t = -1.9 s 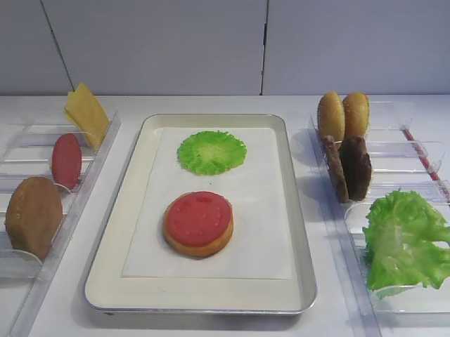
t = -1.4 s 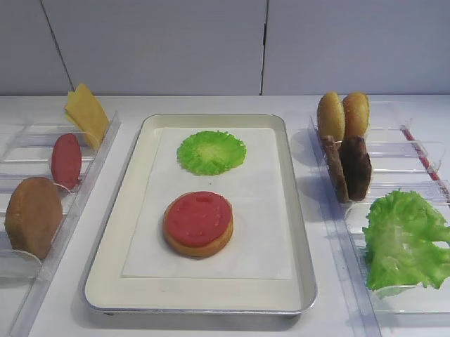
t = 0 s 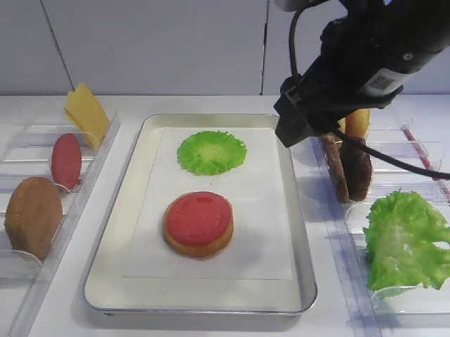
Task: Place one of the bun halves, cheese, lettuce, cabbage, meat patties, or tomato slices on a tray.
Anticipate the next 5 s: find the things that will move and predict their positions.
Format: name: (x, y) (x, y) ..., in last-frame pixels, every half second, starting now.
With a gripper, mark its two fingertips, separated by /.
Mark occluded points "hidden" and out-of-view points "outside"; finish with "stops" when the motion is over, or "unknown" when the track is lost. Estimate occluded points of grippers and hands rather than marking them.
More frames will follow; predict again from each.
brown meat patty: (336, 169) (336, 169) (336, 169) (336, 169) (336, 169) (339, 170) (321, 149) (321, 140) (294, 153) (265, 167) (215, 182)
robot's right gripper: (285, 138)/(320, 117) (302, 146)/(344, 133) (298, 158)/(338, 146) (304, 163)/(336, 154) (317, 158)/(338, 153) (324, 157)/(337, 154) (316, 126)/(330, 123) (305, 115)/(322, 110) (323, 174)/(340, 172) (273, 171)/(288, 170) (211, 162)/(220, 166)

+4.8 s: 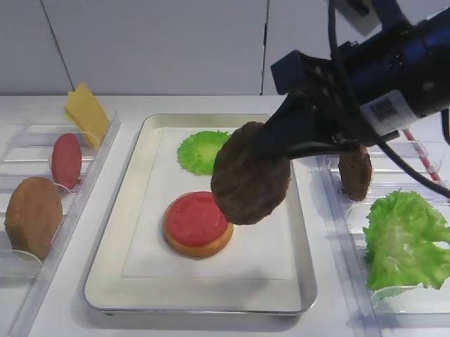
brown meat patty: (250, 173) (194, 185) (188, 193) (190, 201) (195, 198) (198, 197) (198, 203) (201, 208) (202, 211) stops
robot's right gripper: (253, 148)/(264, 151) (192, 169)/(199, 173) (201, 168)/(207, 174) (201, 181)/(207, 187) (210, 174)/(215, 180) (209, 182)/(215, 188) (209, 181)/(214, 187) (207, 192)/(222, 203) (229, 193)/(244, 192) (250, 149)/(267, 143) (297, 77)/(322, 66)

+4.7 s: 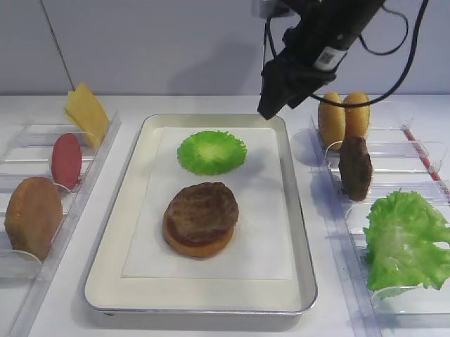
robot's right gripper: (265, 113)/(284, 105) (315, 63)/(343, 52) (387, 65)/(423, 49) outside outside outside stops

